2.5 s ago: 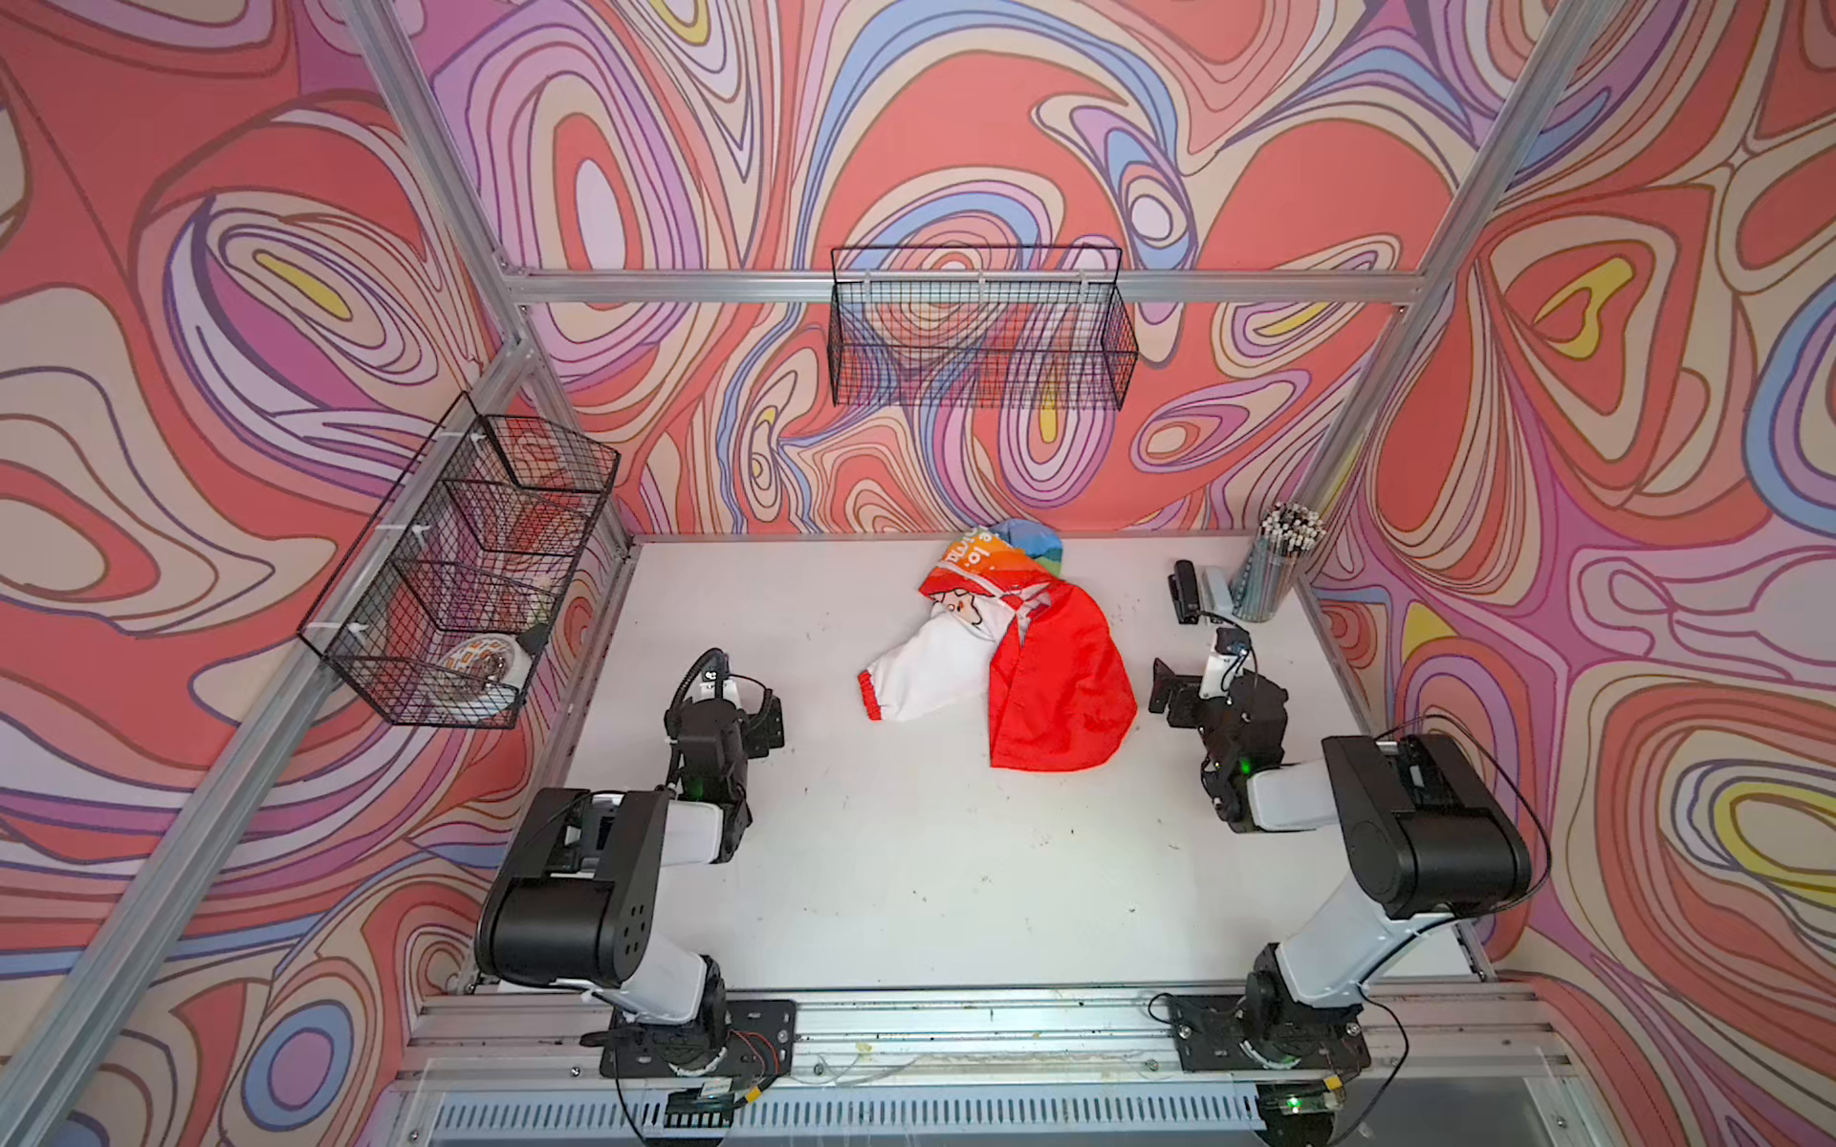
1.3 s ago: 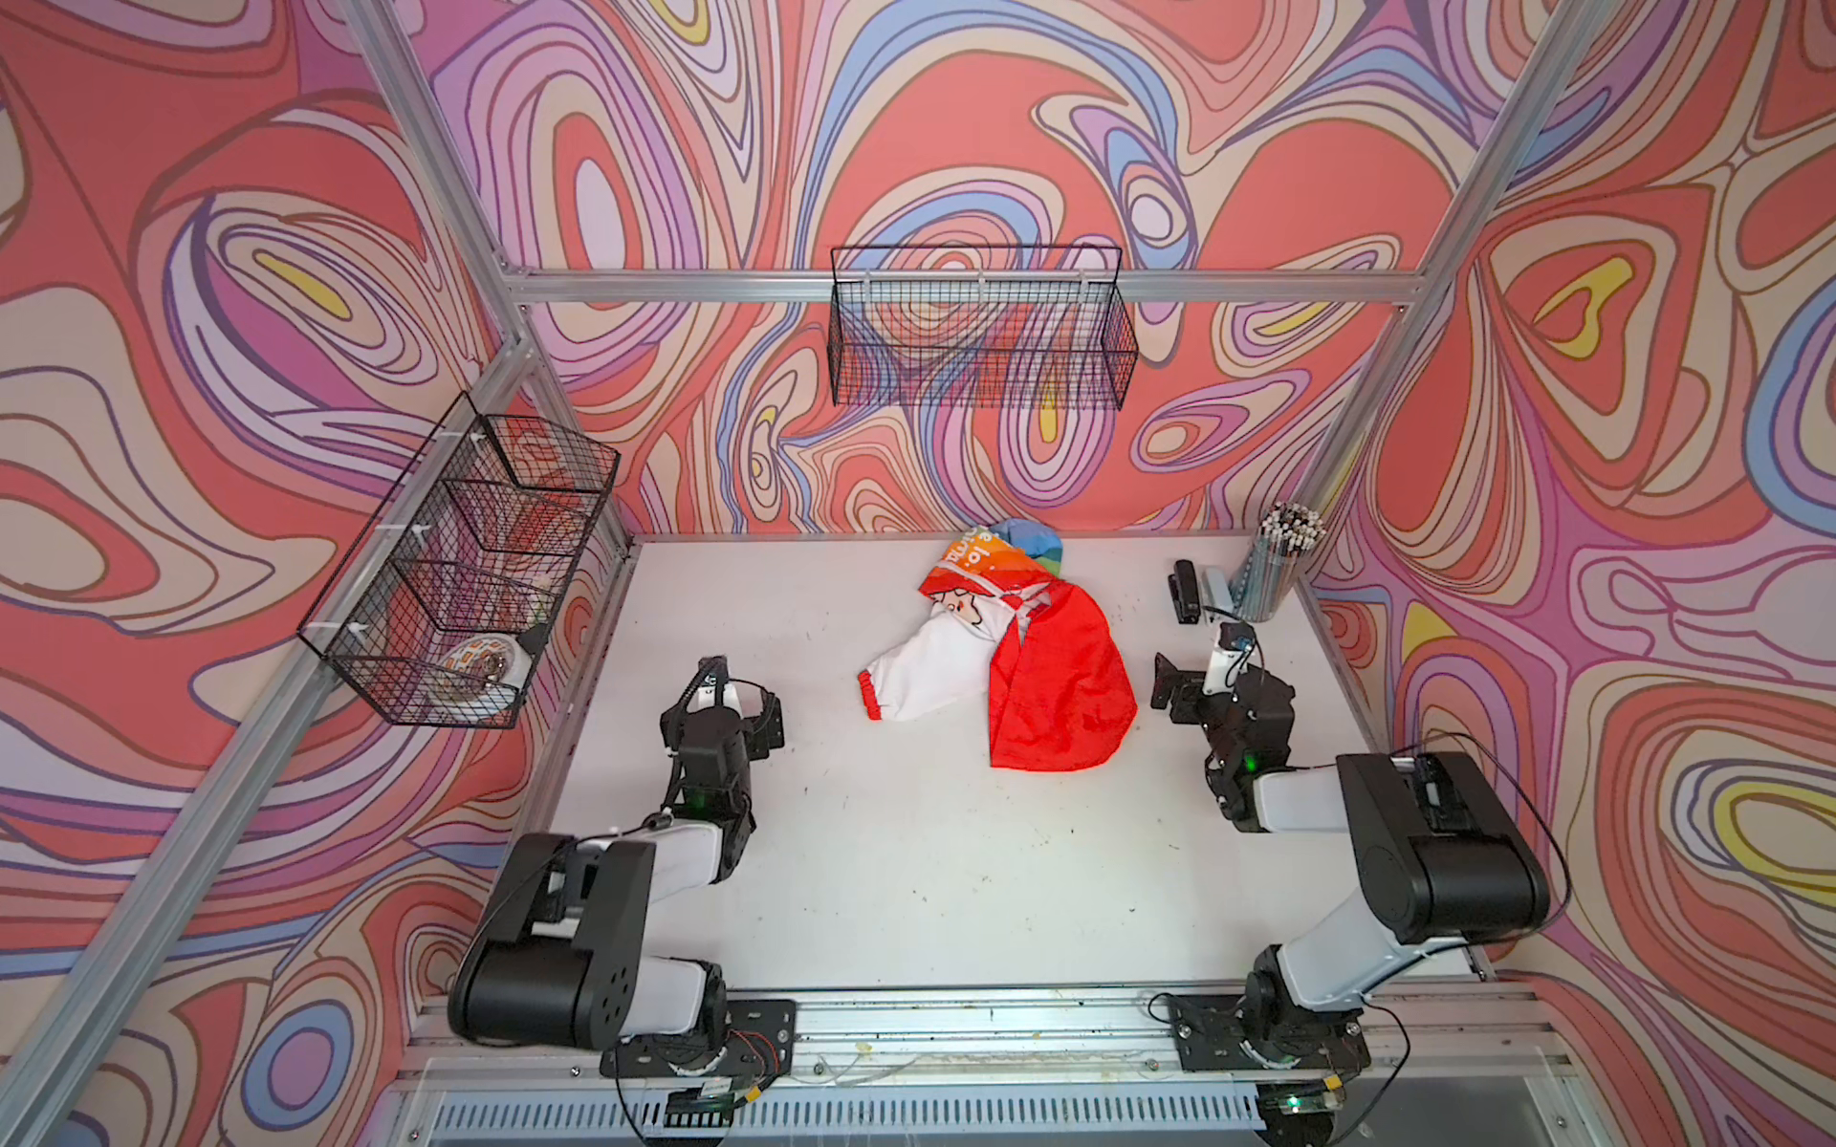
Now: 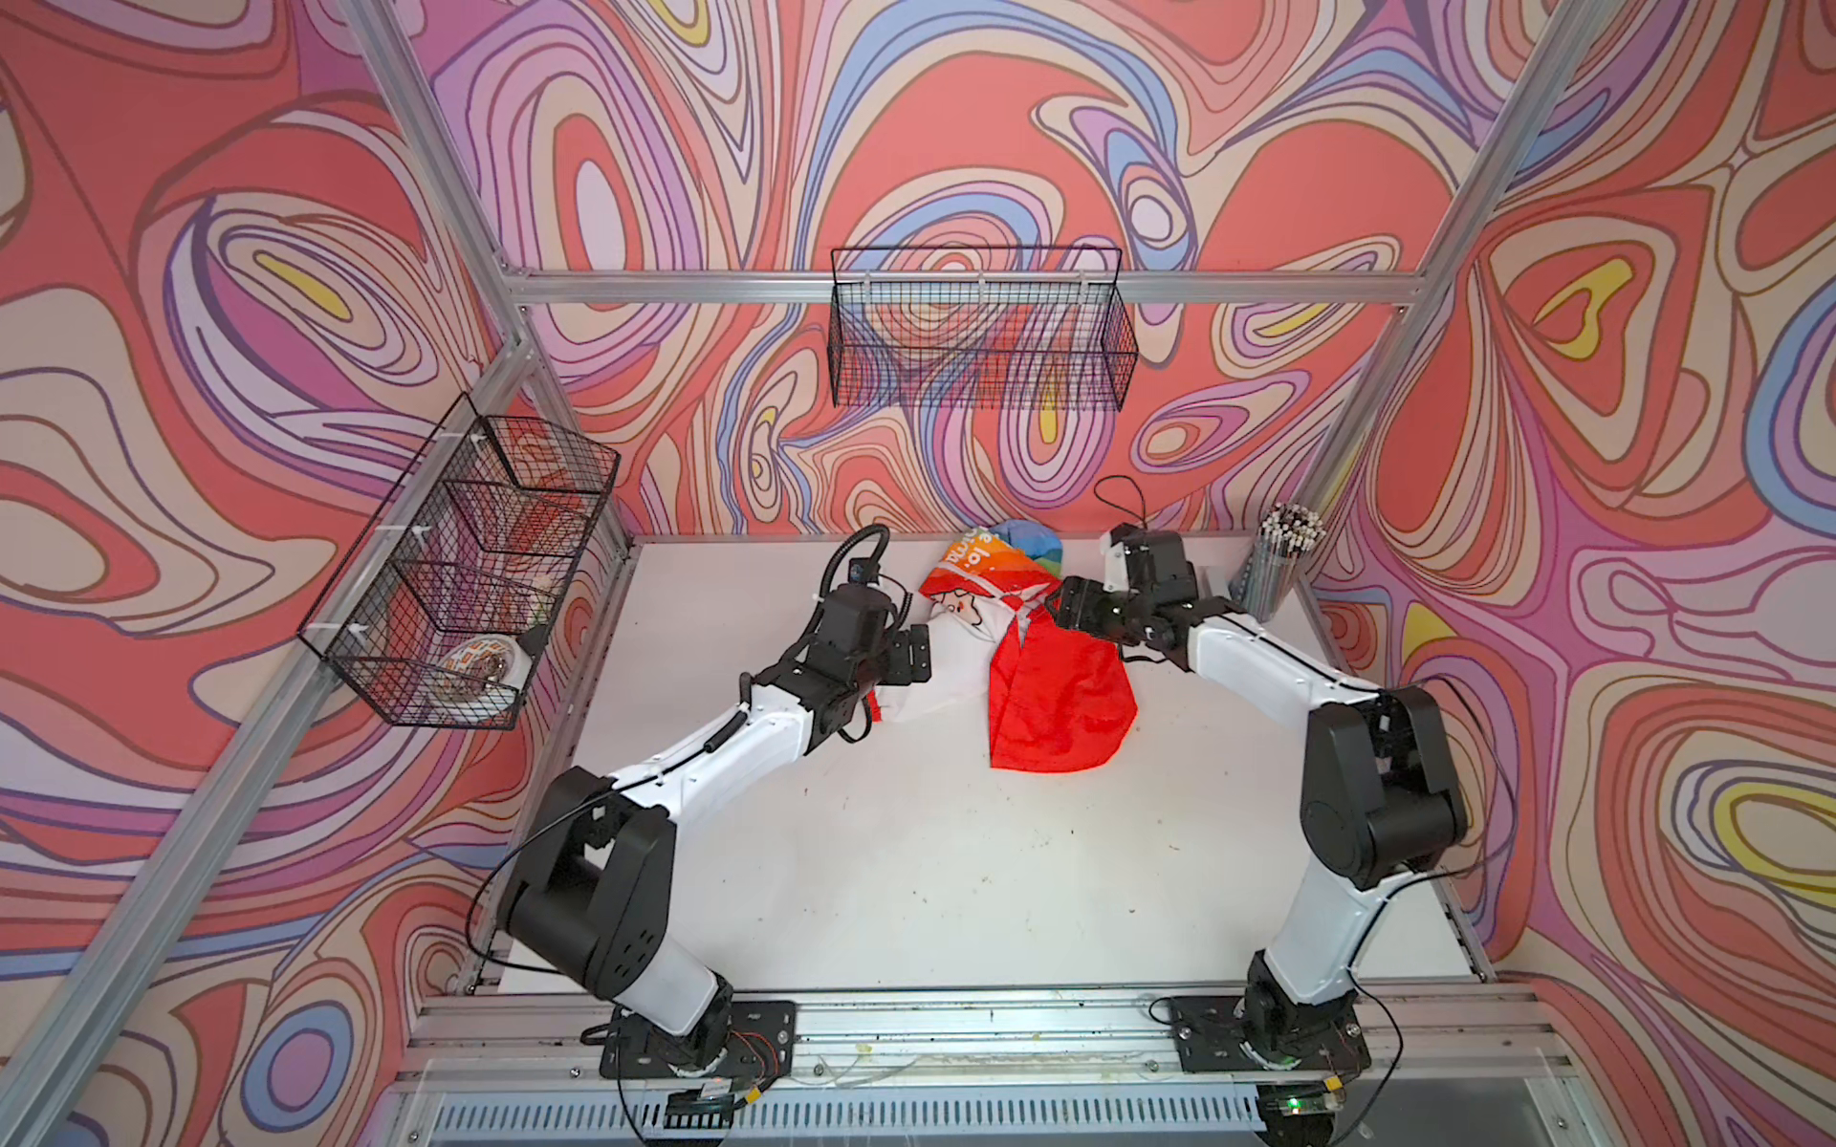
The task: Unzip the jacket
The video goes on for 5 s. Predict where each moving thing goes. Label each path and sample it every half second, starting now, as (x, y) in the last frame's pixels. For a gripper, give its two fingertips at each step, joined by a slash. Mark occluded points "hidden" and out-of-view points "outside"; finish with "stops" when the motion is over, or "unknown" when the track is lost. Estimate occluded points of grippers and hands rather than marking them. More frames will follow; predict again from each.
rainbow and white jacket with red hood: (1013, 654) (1013, 654) (1013, 654) (1013, 654) (1010, 656) (1012, 673) (999, 681) (995, 709) (995, 734) stops
robot's left gripper: (864, 636)/(927, 637) (871, 642)/(928, 641) (866, 668)/(917, 664) (868, 676)/(912, 672) (886, 686)/(888, 685) (873, 712)/(873, 712) (905, 795)/(905, 795) (899, 803)/(947, 810) (862, 739)/(911, 740) (872, 695)/(919, 693) (876, 680)/(920, 675)
robot's right gripper: (1046, 602)/(1087, 614) (1022, 599)/(1071, 602) (1034, 606)/(1076, 606) (1041, 606)/(1072, 606) (1059, 618)/(1059, 618) (1054, 590)/(1054, 590) (1011, 582)/(1011, 582) (1018, 583)/(1076, 581) (1081, 635)/(1143, 646) (1105, 635)/(1159, 656) (1094, 613)/(1146, 631)

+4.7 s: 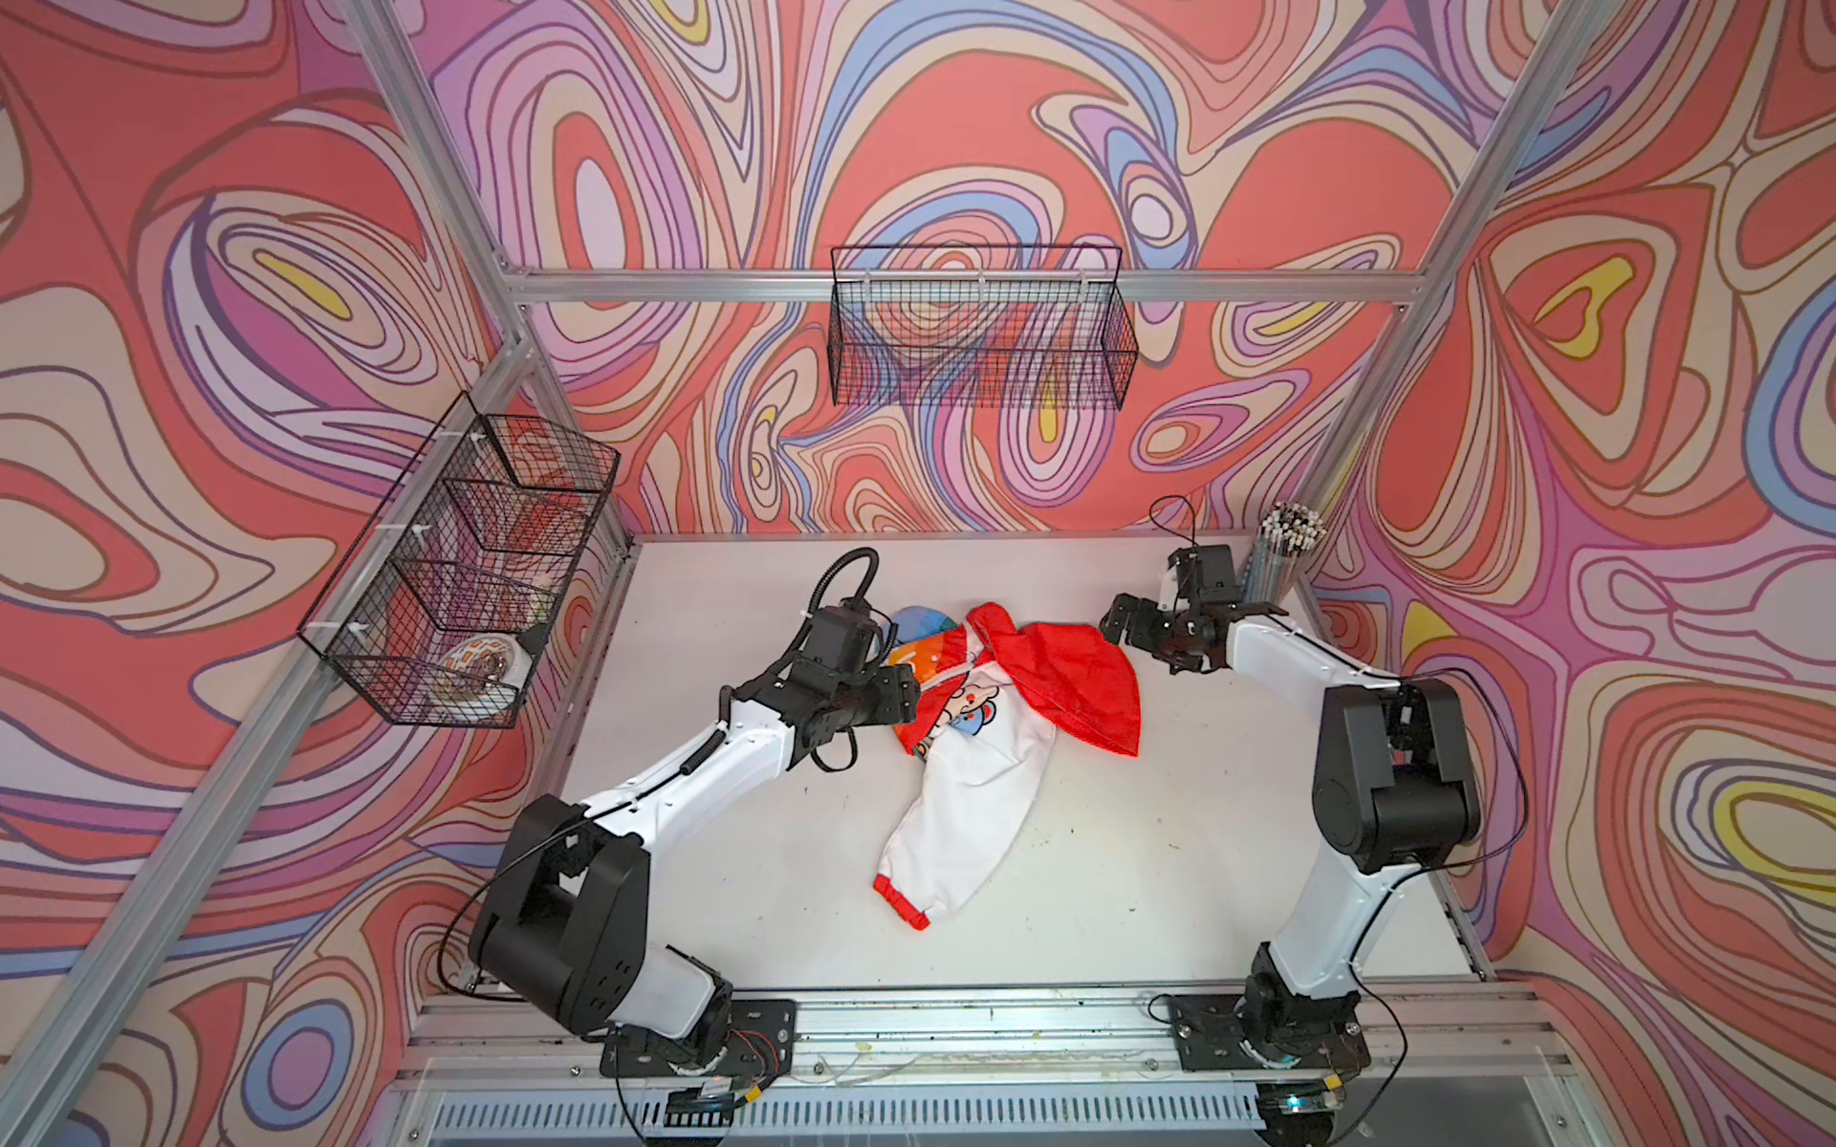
rainbow and white jacket with red hood: (995, 734) (995, 734) (995, 734) (993, 736) (993, 737) (990, 719) (983, 662) (974, 604) (956, 592) (986, 650) (976, 784)
robot's left gripper: (873, 693)/(919, 690) (876, 674)/(919, 669) (877, 677)/(919, 672) (860, 670)/(905, 661) (870, 668)/(915, 660) (888, 672)/(902, 669) (838, 579)/(838, 579) (794, 568)/(794, 568) (783, 490)/(783, 490) (890, 672)/(898, 674) (859, 676)/(908, 687)
robot's right gripper: (1102, 626)/(1156, 645) (1097, 628)/(1141, 642) (1094, 645)/(1125, 654) (1100, 658)/(1100, 658) (1116, 649)/(1116, 649) (1114, 652)/(1114, 652) (1187, 544)/(1187, 544) (1215, 488)/(1215, 488) (1174, 425)/(1174, 425) (1179, 574)/(1179, 574) (1175, 712)/(1175, 712)

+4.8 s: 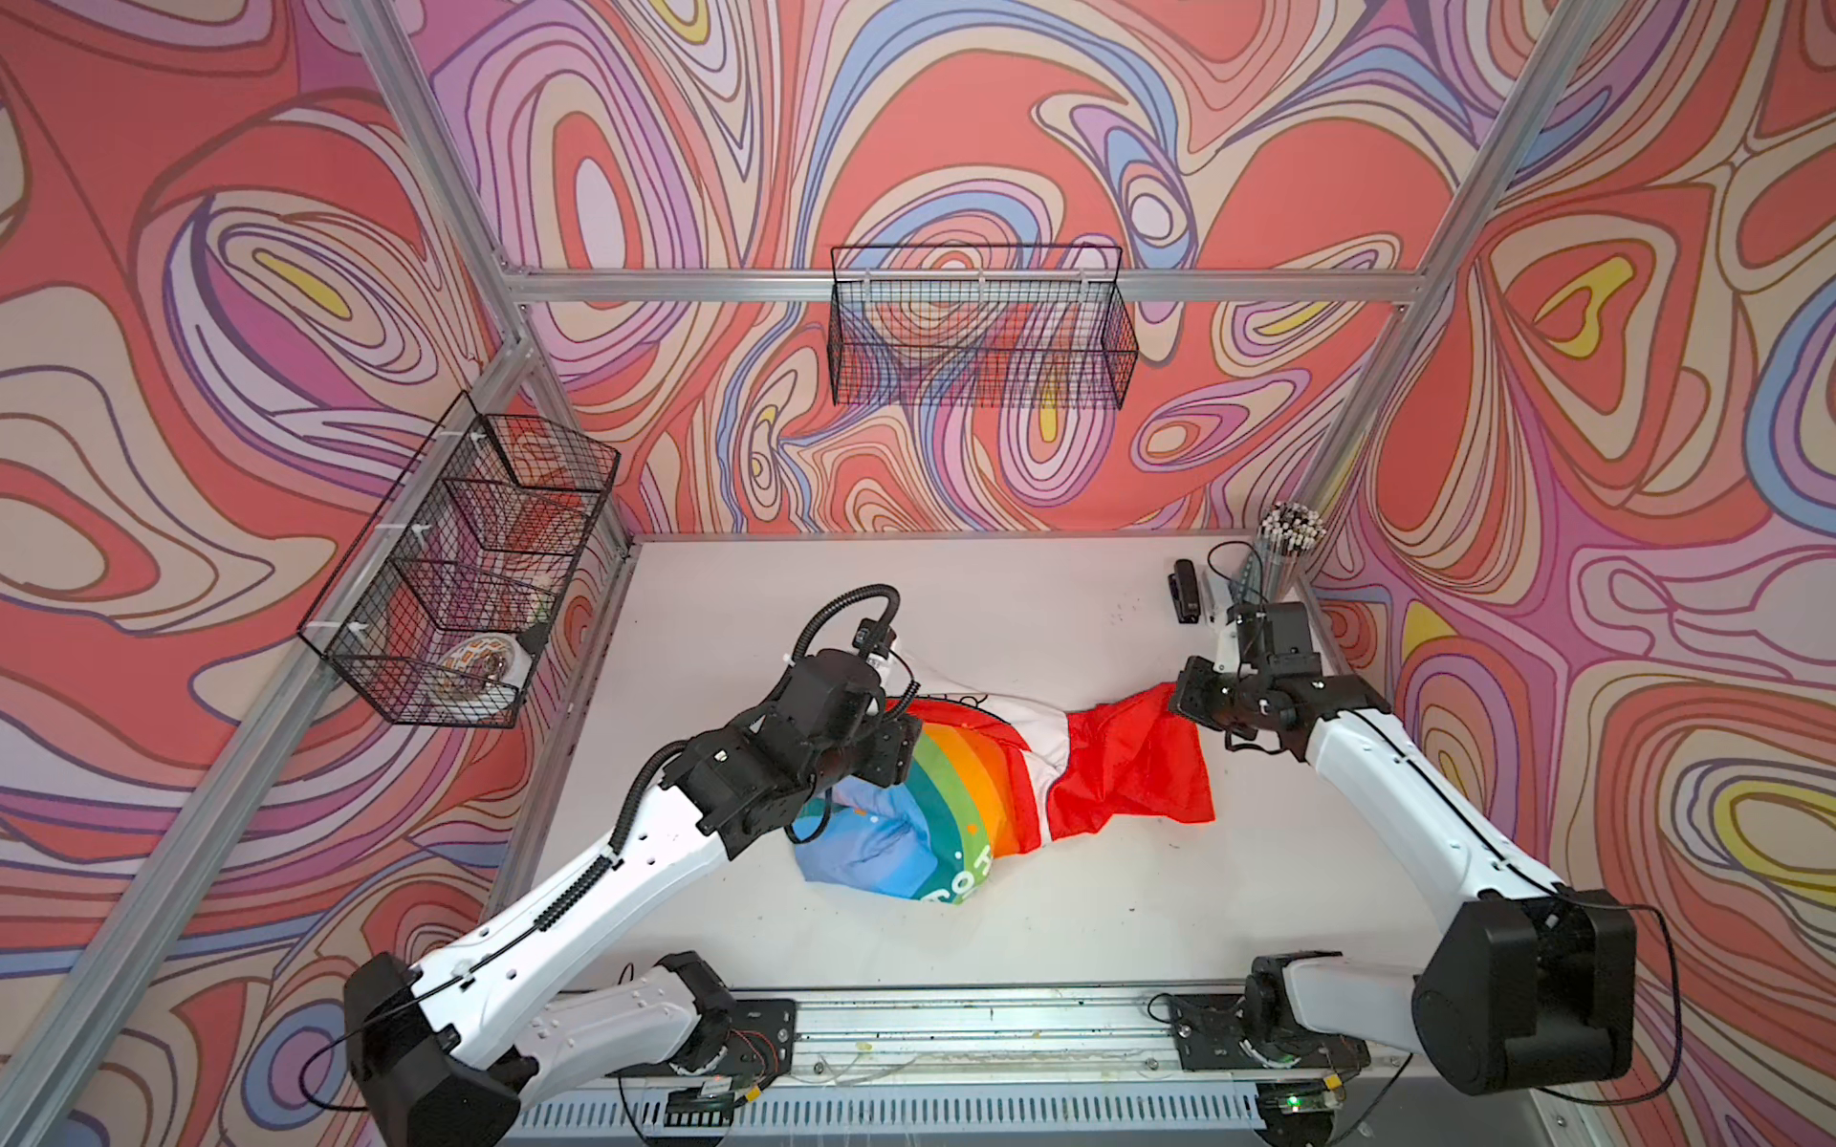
rainbow and white jacket with red hood: (978, 786) (973, 780) (973, 780) (973, 780) (972, 780) (970, 780) (979, 725) (988, 647) (1004, 694) (1008, 753) (955, 732)
robot's left gripper: (869, 708)/(919, 725) (819, 700)/(862, 697) (778, 738)/(823, 724) (780, 747)/(817, 732) (797, 748)/(814, 740) (790, 715)/(791, 715) (751, 623)/(751, 623) (645, 562)/(645, 562) (530, 639)/(530, 639) (626, 555)/(626, 555) (739, 551)/(791, 542)
robot's right gripper: (1175, 695)/(1175, 695) (1172, 726)/(1172, 726) (1165, 731)/(1165, 731) (1162, 728)/(1162, 728) (1160, 728)/(1160, 728) (1163, 725)/(1163, 725) (1204, 626)/(1204, 626) (1303, 501)/(1303, 501) (1424, 532)/(1424, 532) (1338, 535)/(1338, 535) (1105, 561)/(1135, 575)

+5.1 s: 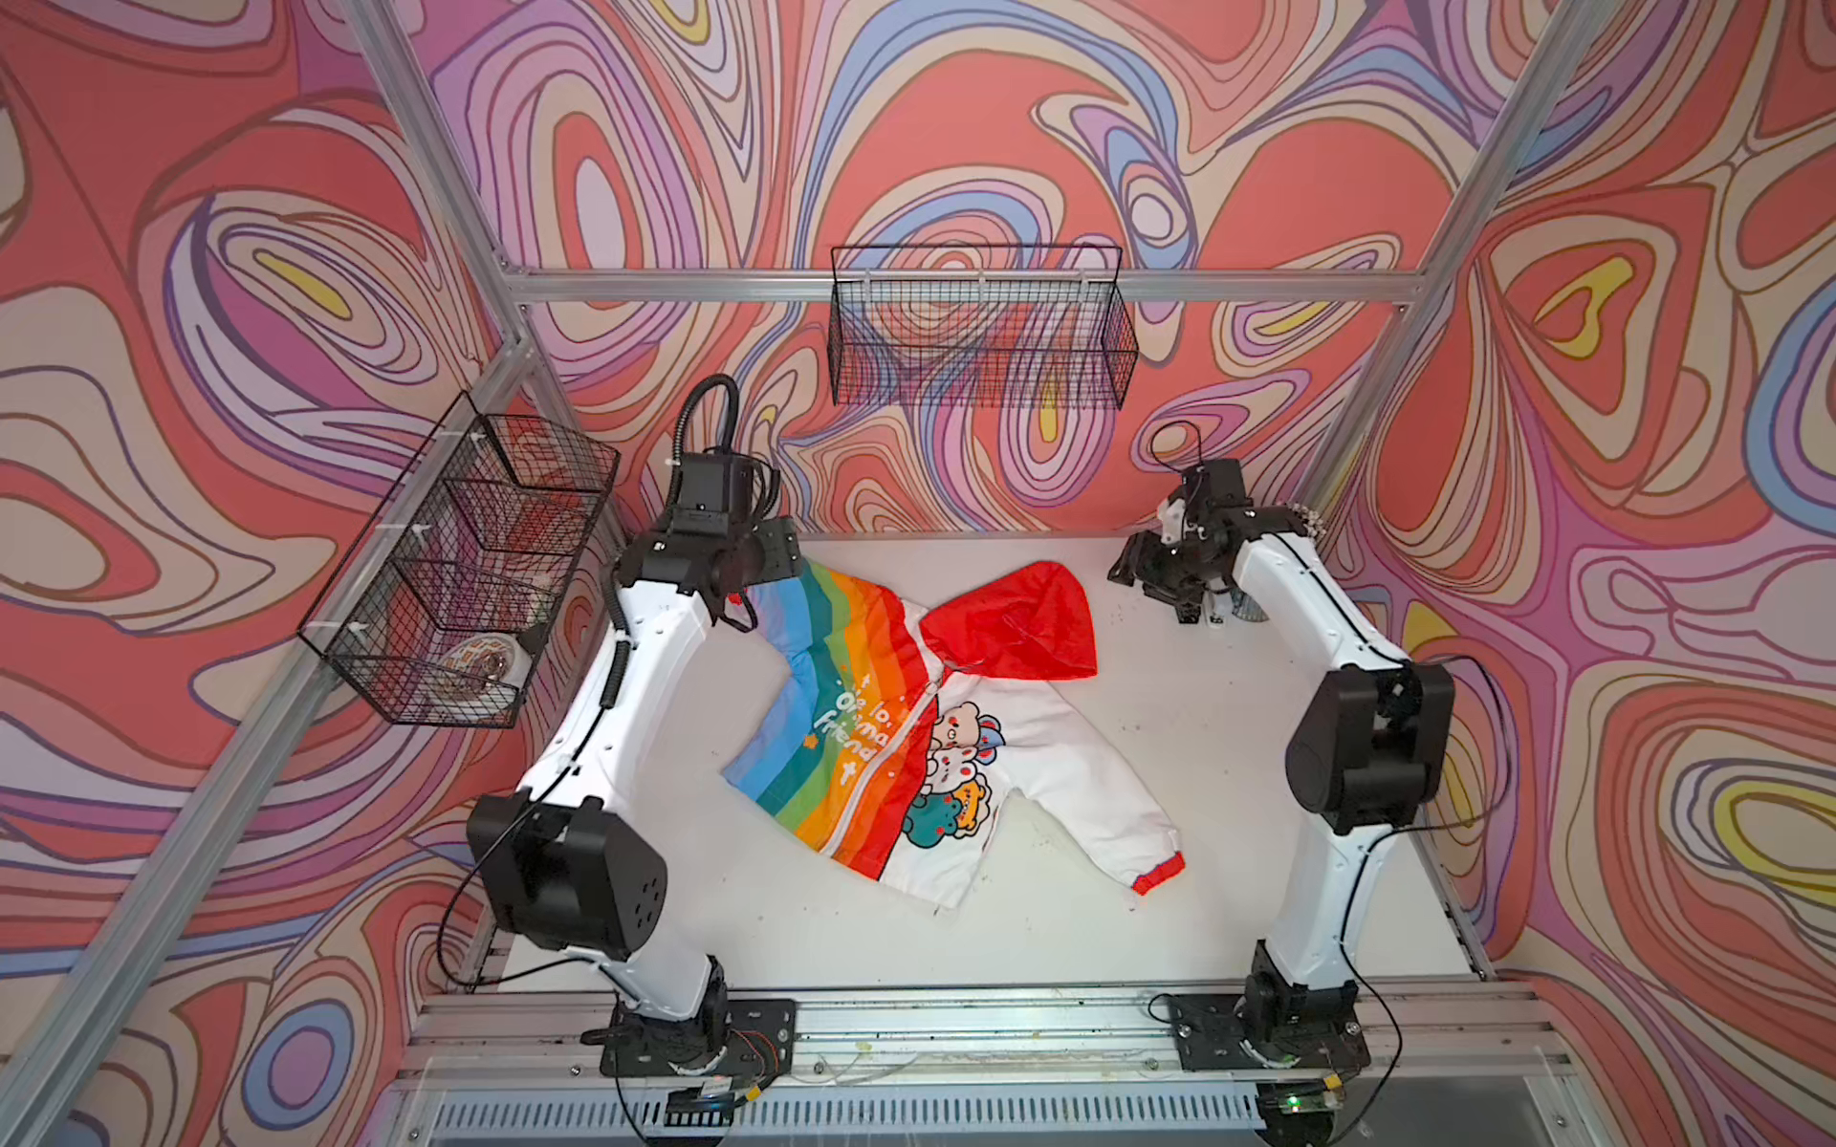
robot's left gripper: (733, 555)/(790, 545) (709, 579)/(783, 570) (695, 536)/(770, 524) (730, 538)/(792, 524) (725, 539)/(787, 525) (689, 510)/(758, 498) (670, 488)/(743, 475) (807, 634)/(862, 633) (867, 733)/(912, 738) (901, 805)/(946, 815) (996, 865)/(1042, 884)
robot's right gripper: (1111, 575)/(1143, 590) (1115, 672)/(1146, 683) (1091, 699)/(1118, 708) (983, 688)/(1002, 691) (854, 673)/(856, 673) (859, 684)/(859, 684) (854, 682)/(857, 682) (984, 680)/(1000, 682) (1078, 792)/(1084, 795) (1107, 805)/(1109, 807) (1146, 771)/(1147, 773)

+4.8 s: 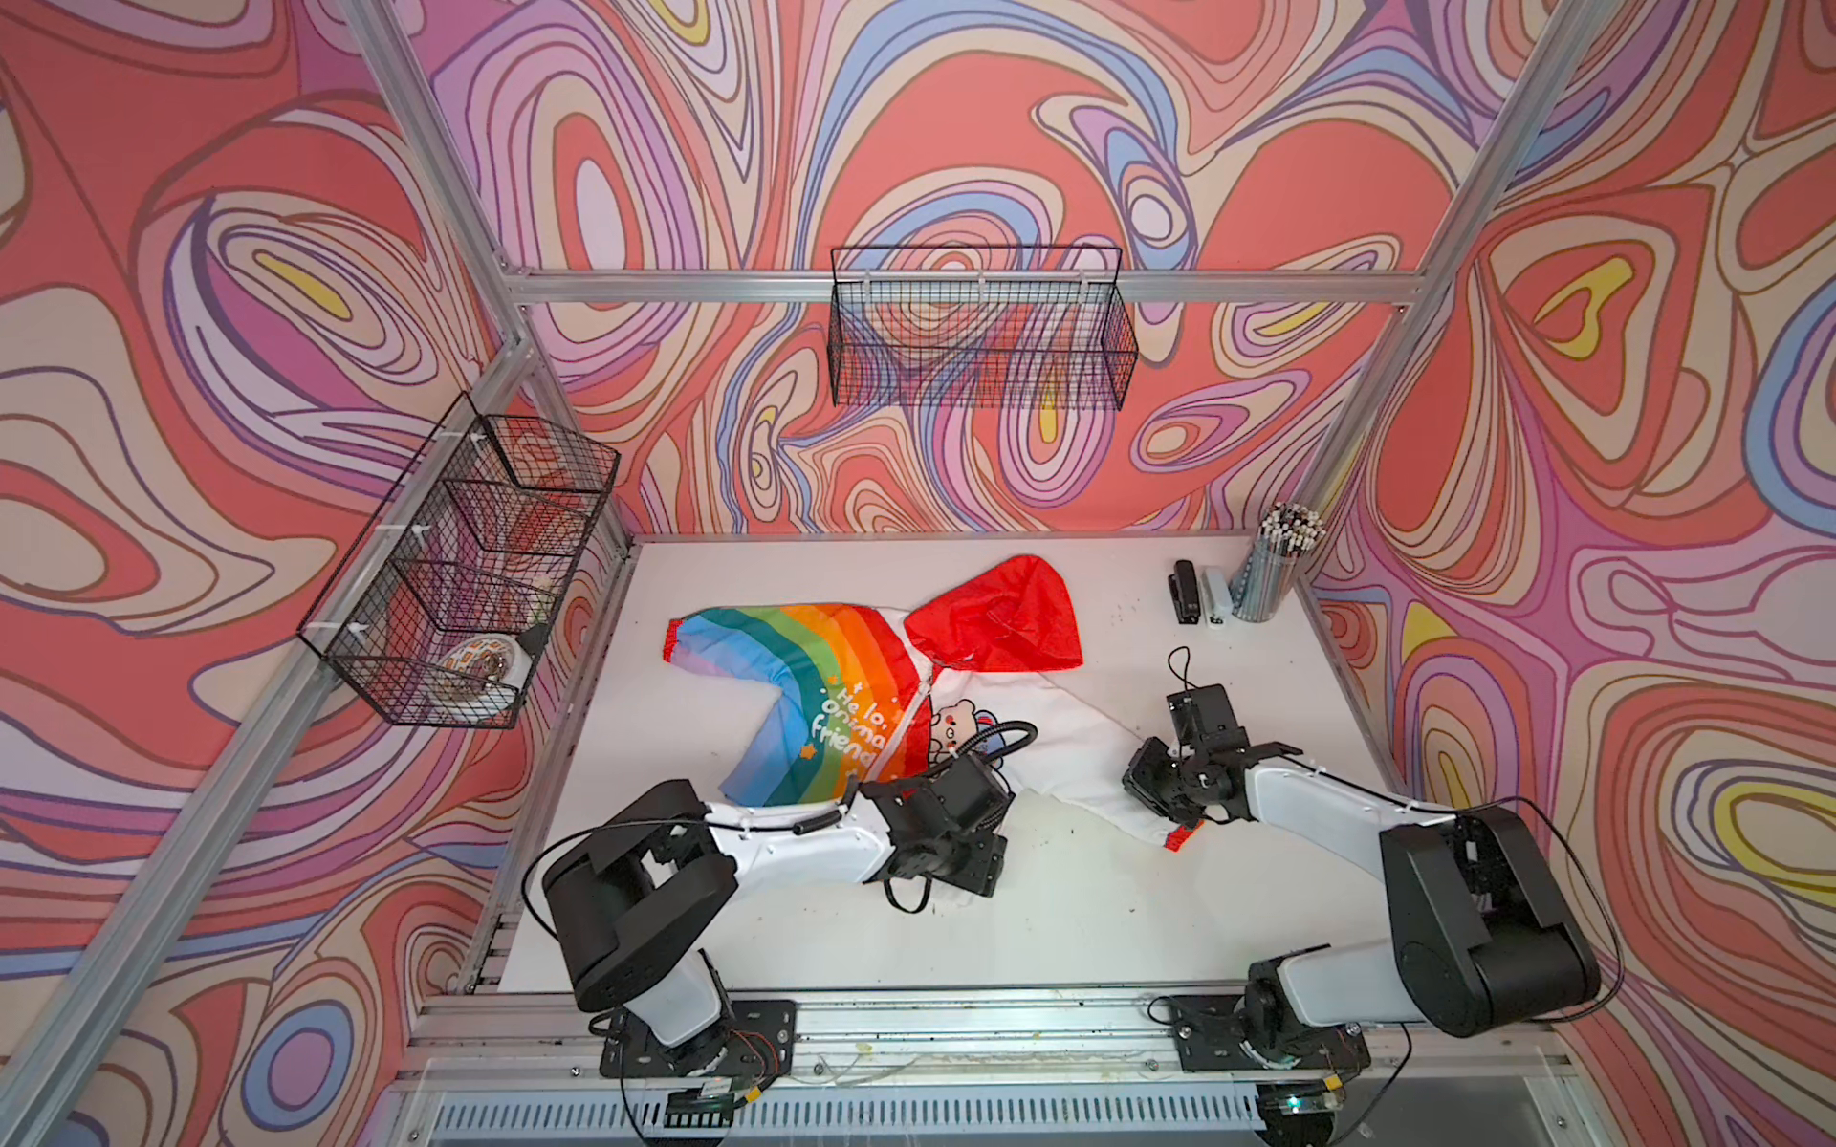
rainbow and white jacket with red hood: (935, 728) (939, 730) (943, 733) (947, 738) (964, 750) (979, 761) stops
robot's left gripper: (955, 853)/(1000, 869) (1032, 826)/(1080, 851) (877, 702)/(931, 704) (818, 709)/(876, 703) (885, 674)/(943, 681) (999, 609)/(1034, 620) (1013, 602)/(1044, 610) (1002, 619)/(1030, 622) (1012, 622)/(1039, 621) (1012, 617)/(1025, 615) (1018, 611)/(1018, 611)
robot's right gripper: (1128, 787)/(1130, 789) (1148, 743)/(1153, 747) (1025, 834)/(1050, 844) (1006, 865)/(1010, 866) (1105, 866)/(1105, 866) (1098, 739)/(1114, 750) (1074, 698)/(1086, 707) (1067, 702)/(1080, 710) stops

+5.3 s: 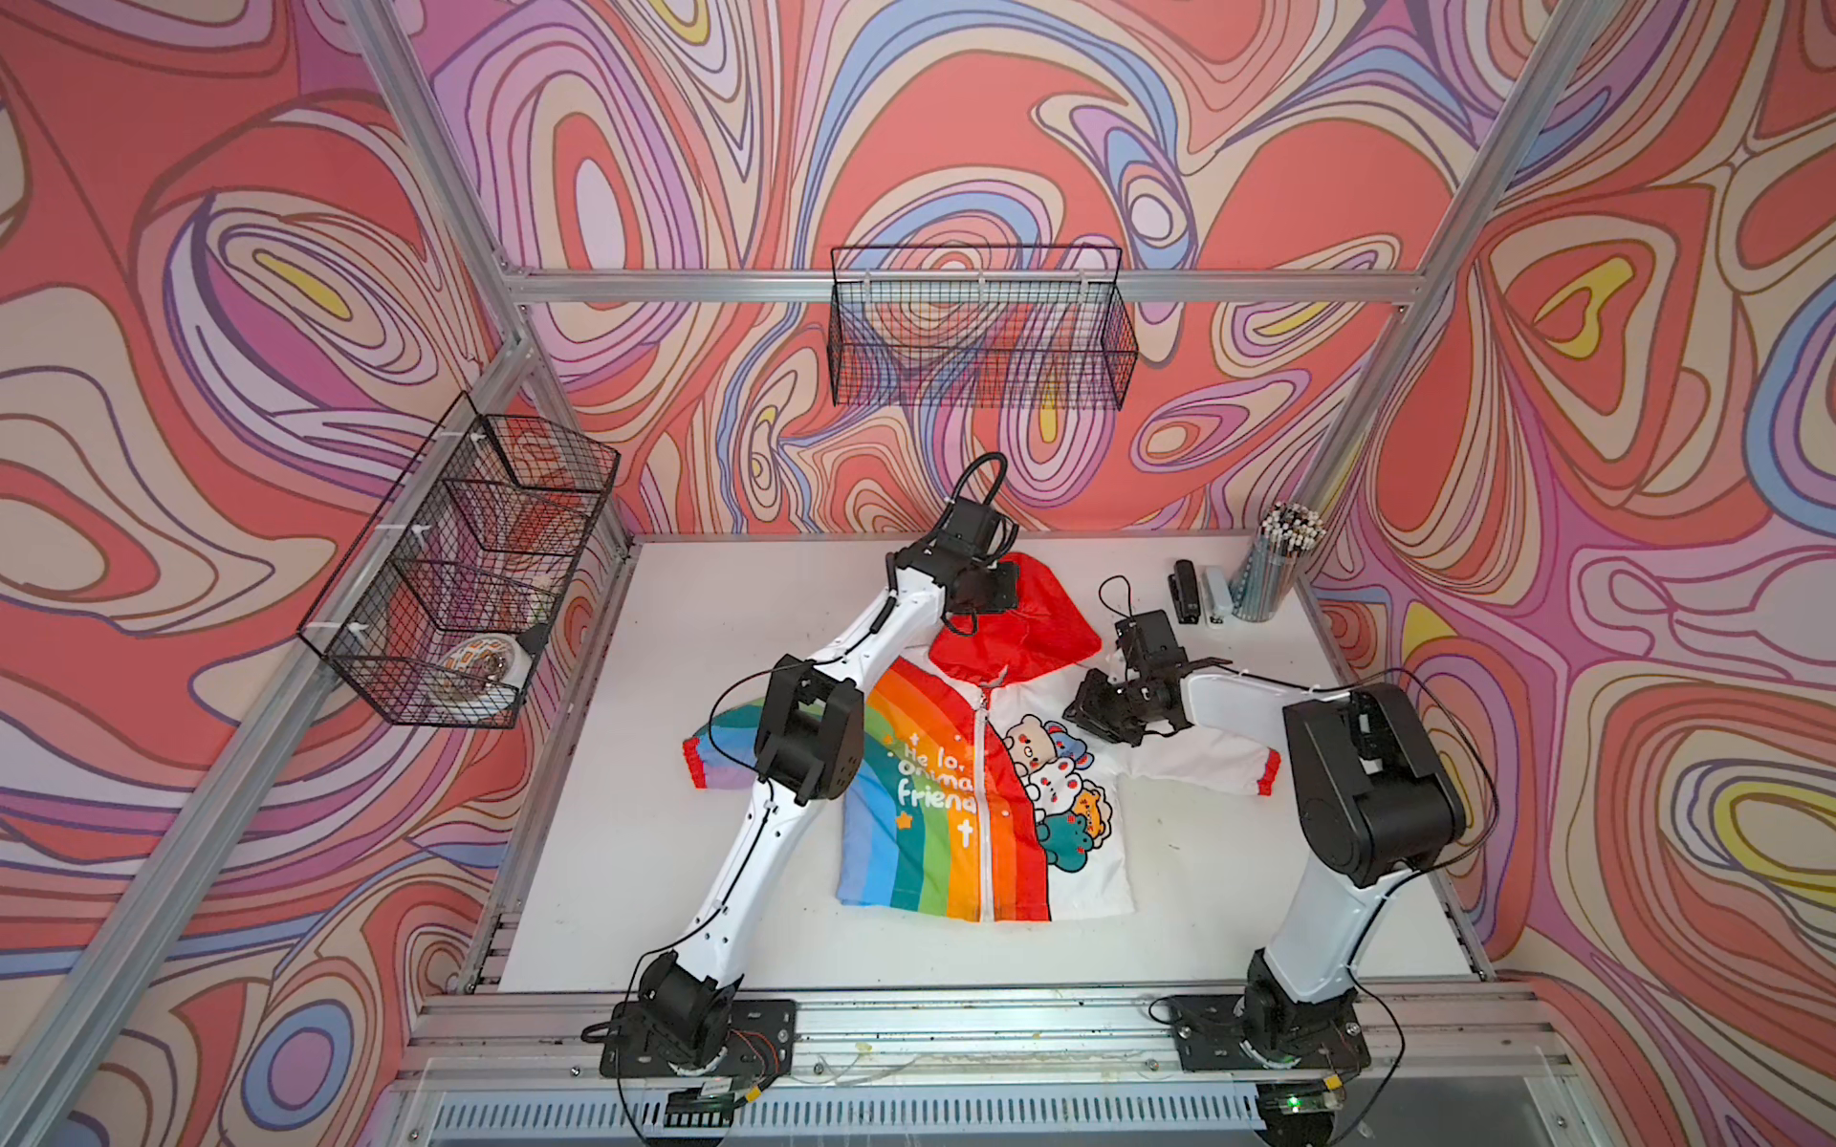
robot's left gripper: (1011, 596)/(1011, 596) (969, 543)/(969, 543) (937, 538)/(937, 538) (909, 550)/(909, 550) (867, 585)/(917, 577) (895, 588)/(952, 583) (884, 559)/(938, 549) (879, 572)/(931, 561) (870, 608)/(918, 602) stops
robot's right gripper: (1065, 715)/(1077, 723) (1064, 713)/(1077, 721) (1067, 711)/(1080, 719) (1068, 711)/(1080, 718) (1057, 678)/(1086, 691) (1008, 649)/(1048, 653) (1004, 654)/(1046, 653) (1021, 644)/(1050, 643) (1016, 632)/(1043, 635) stops

